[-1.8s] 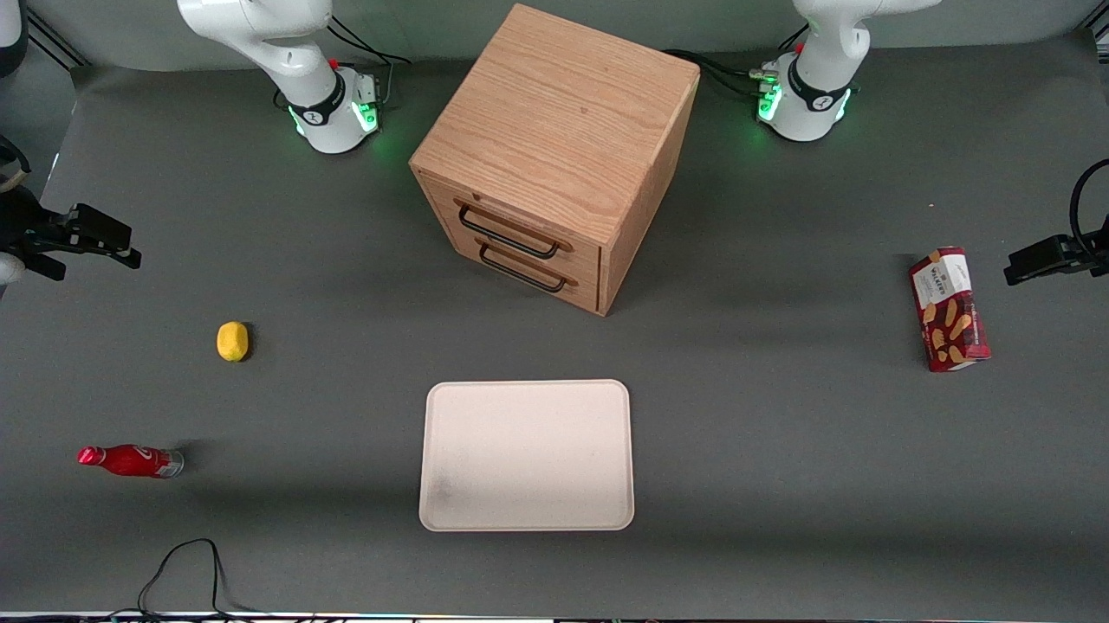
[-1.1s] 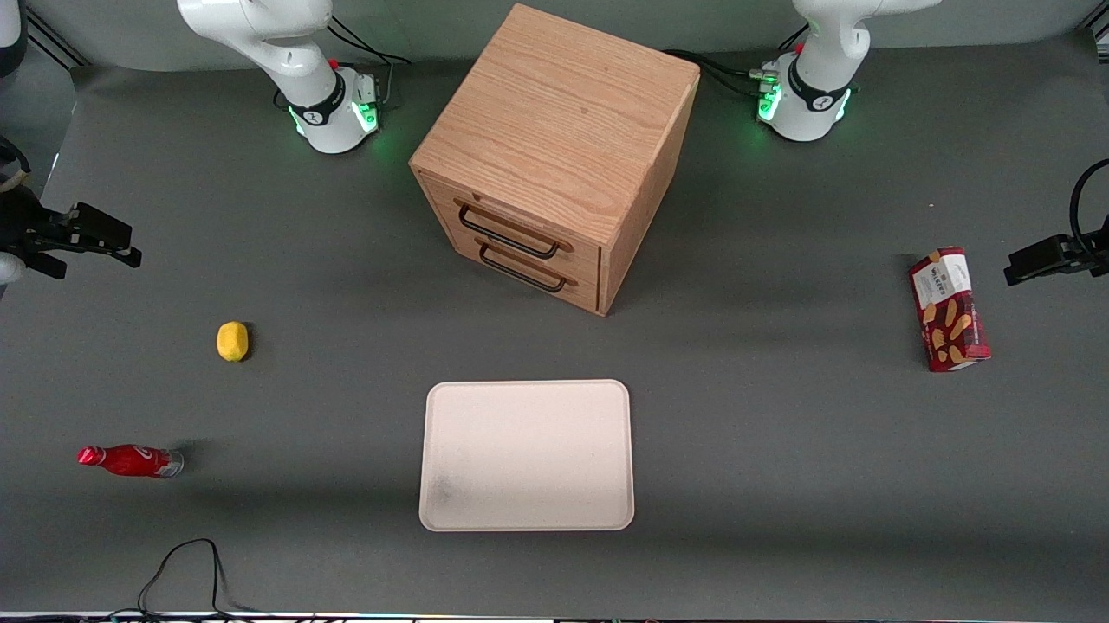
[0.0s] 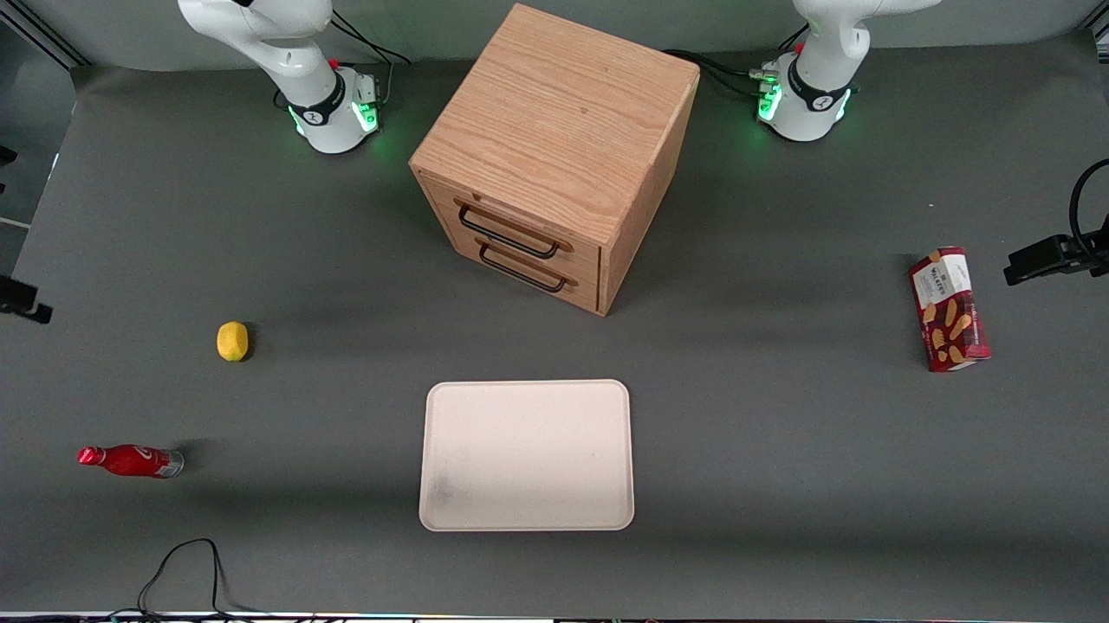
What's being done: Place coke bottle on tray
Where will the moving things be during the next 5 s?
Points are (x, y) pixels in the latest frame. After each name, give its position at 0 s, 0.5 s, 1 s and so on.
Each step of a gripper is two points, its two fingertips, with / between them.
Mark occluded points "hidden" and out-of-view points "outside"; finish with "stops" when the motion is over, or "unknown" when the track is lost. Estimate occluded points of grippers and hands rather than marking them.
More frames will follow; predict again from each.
red coke bottle: (133, 460) (133, 460) (133, 460) (133, 460) (133, 460) (133, 460) (133, 460) (133, 460) (133, 460) (133, 460) (102, 450)
gripper: outside/(52, 315) outside outside outside outside/(43, 428) (29, 462)/(89, 446) (58, 468)/(114, 453) (73, 472)/(128, 457) (75, 468)/(129, 451) (85, 460)/(129, 446) (100, 453)/(118, 447)

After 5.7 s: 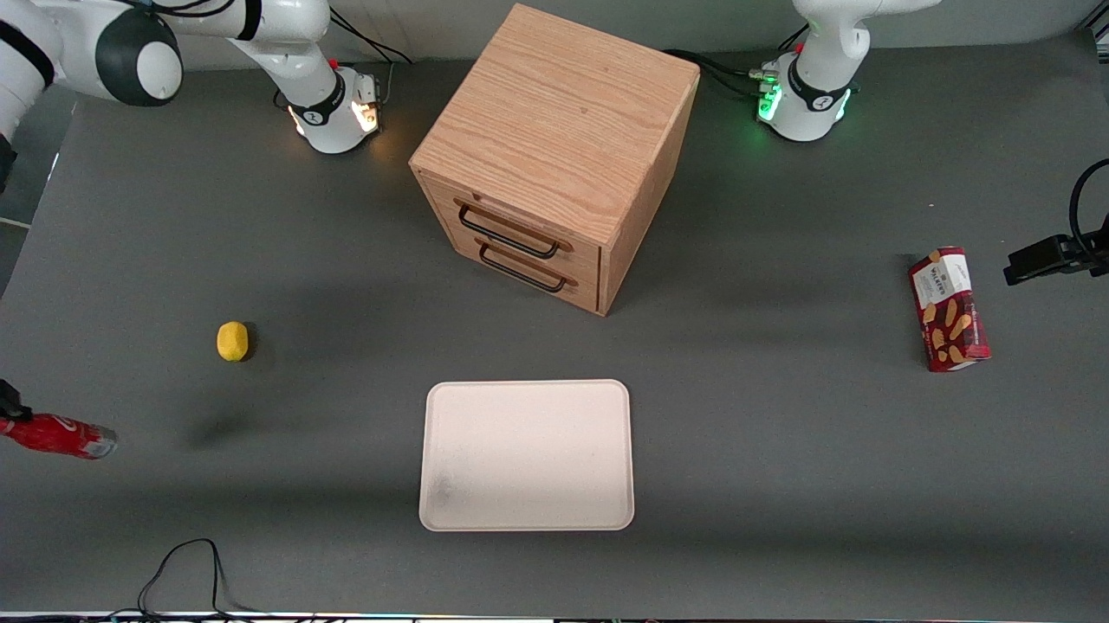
red coke bottle: (54, 434) (12, 364) (41, 350) (184, 358) (355, 358) (412, 385) (431, 430) (440, 450) (449, 471) stops
gripper: (7, 424)/(30, 416) outside outside (144, 340)/(170, 329) (330, 322)/(355, 314) (376, 357)/(400, 351) (399, 430)/(420, 425) (414, 453)/(433, 449) (425, 454)/(443, 450) (428, 455)/(445, 450) (414, 458)/(456, 446)

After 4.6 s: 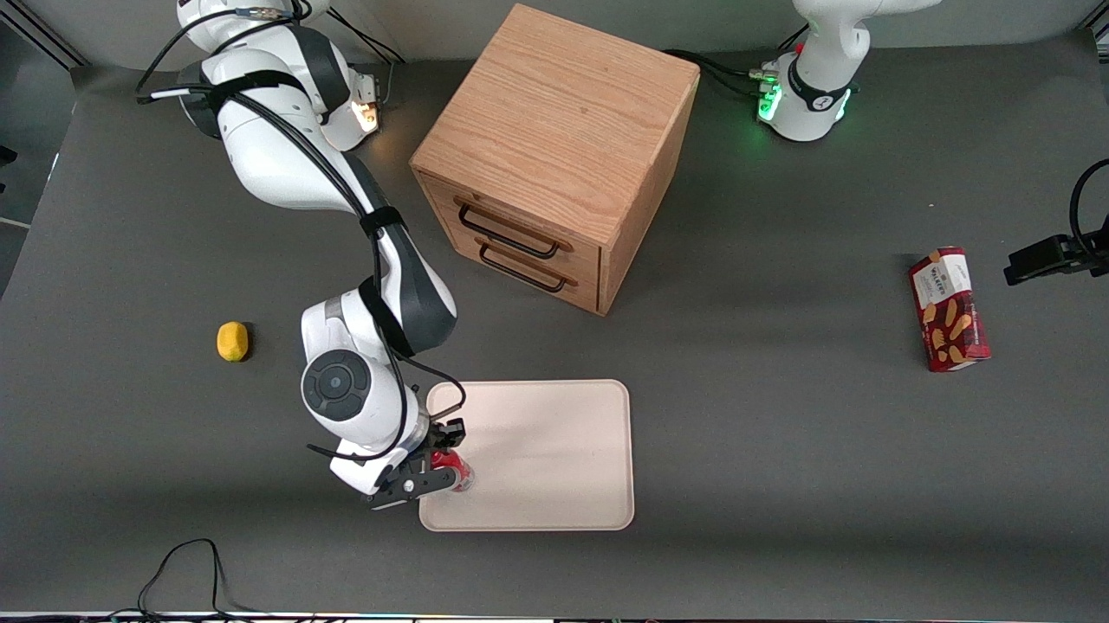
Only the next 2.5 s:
gripper: (428, 455)/(445, 450) (410, 458)/(460, 445) (373, 434)/(433, 425) (237, 309)/(303, 308) (98, 262)/(163, 257) (63, 278)/(129, 273)

